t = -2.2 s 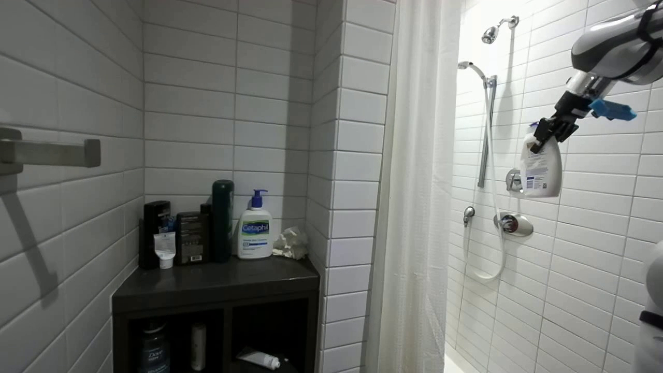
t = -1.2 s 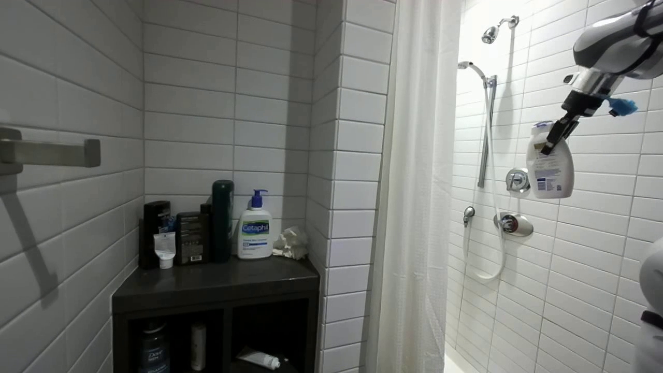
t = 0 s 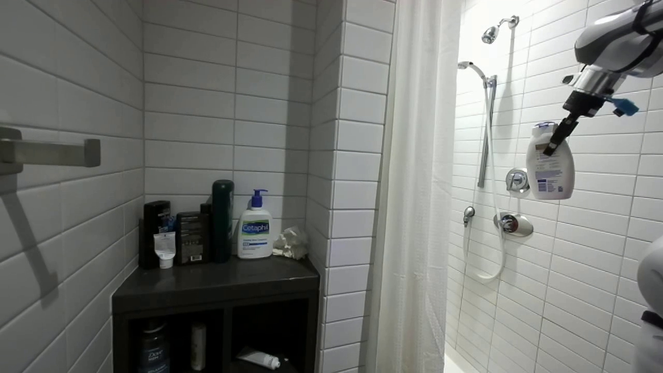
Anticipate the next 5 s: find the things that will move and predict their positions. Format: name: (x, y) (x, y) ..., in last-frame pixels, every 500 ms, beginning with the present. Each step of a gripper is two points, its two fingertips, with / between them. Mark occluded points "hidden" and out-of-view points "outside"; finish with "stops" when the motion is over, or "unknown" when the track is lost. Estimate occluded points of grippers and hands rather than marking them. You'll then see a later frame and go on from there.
white body wash bottle: (550, 164) (550, 164) (550, 164) (550, 164) (550, 164) (550, 164) (550, 164) (550, 164) (550, 164) (536, 169) (509, 180)
gripper: (548, 154)/(546, 155) (548, 154)/(546, 155) (548, 154)/(546, 155) (548, 154)/(546, 155) (548, 154)/(546, 155) (548, 154)/(546, 155) (548, 154)/(546, 155) (548, 154)/(546, 155) (548, 154)/(546, 156) (536, 159)/(534, 160) (505, 166)/(502, 168)

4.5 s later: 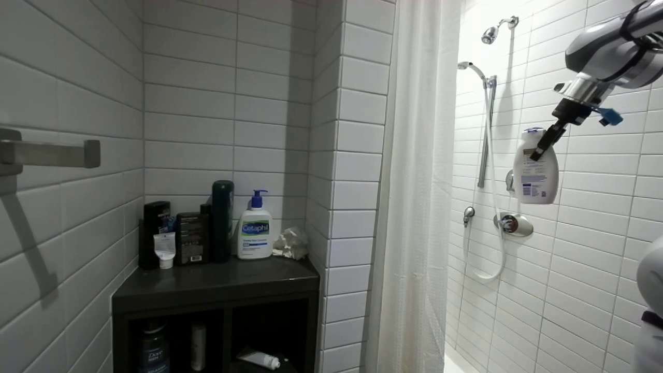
white body wash bottle: (536, 169) (507, 181) (486, 197) (483, 209) (470, 214) (452, 215) (445, 223) (434, 226) hidden hidden hidden
gripper: (535, 159)/(532, 160) (503, 167)/(500, 169) (485, 188)/(483, 190) (485, 203)/(484, 206) (467, 205)/(465, 208) (449, 205)/(447, 208) (444, 216)/(442, 219) (433, 223)/(431, 226) (423, 223)/(422, 224) (418, 220)/(418, 220) (414, 218)/(415, 218)

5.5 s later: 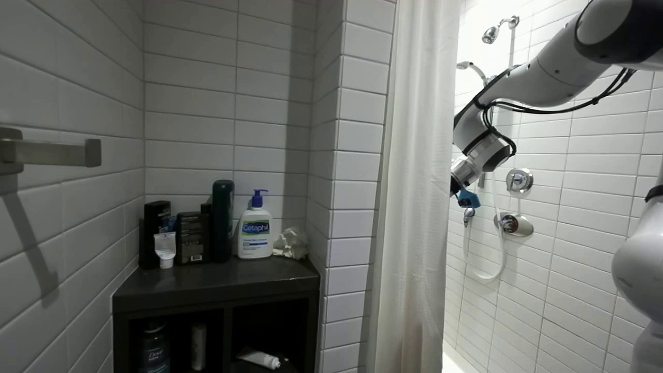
gripper: (406, 216)/(407, 217) (398, 226)/(399, 227) (396, 238)/(398, 239) (398, 255)/(401, 256) (399, 267)/(403, 268) (399, 268)/(406, 271) (415, 257)/(426, 262) (473, 219)/(485, 226) (534, 173)/(547, 178) (567, 125)/(578, 120) (544, 88)/(549, 83)

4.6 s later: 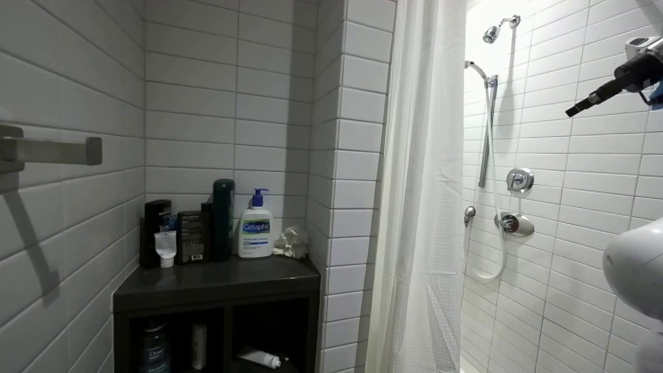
white shower curtain: (422, 190) (422, 190) (422, 190) (422, 190) (422, 190) (422, 190) (422, 190) (429, 189) (458, 188) (486, 185) (514, 183)
gripper: (565, 115)/(574, 109) (536, 87)/(540, 83) (496, 93)/(498, 93) (472, 92)/(473, 96) (459, 90)/(456, 96) (461, 82)/(452, 90) (449, 90)/(439, 99) (453, 94)/(448, 99) (517, 91)/(517, 91) (589, 98)/(588, 99) (629, 99)/(628, 99)

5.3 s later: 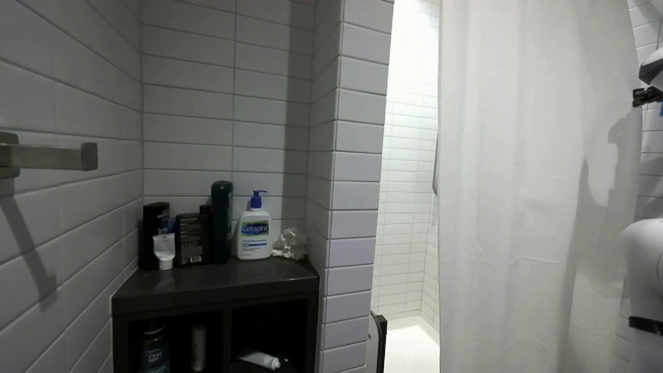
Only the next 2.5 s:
white shower curtain: (534, 183) (529, 183) (514, 179) (511, 176) (508, 178) (504, 179)
gripper: (635, 104)/(634, 104) (632, 108)/(623, 108) (645, 110)/(625, 111) (638, 102)/(613, 103) (635, 110)/(622, 108) (619, 109)/(618, 107)

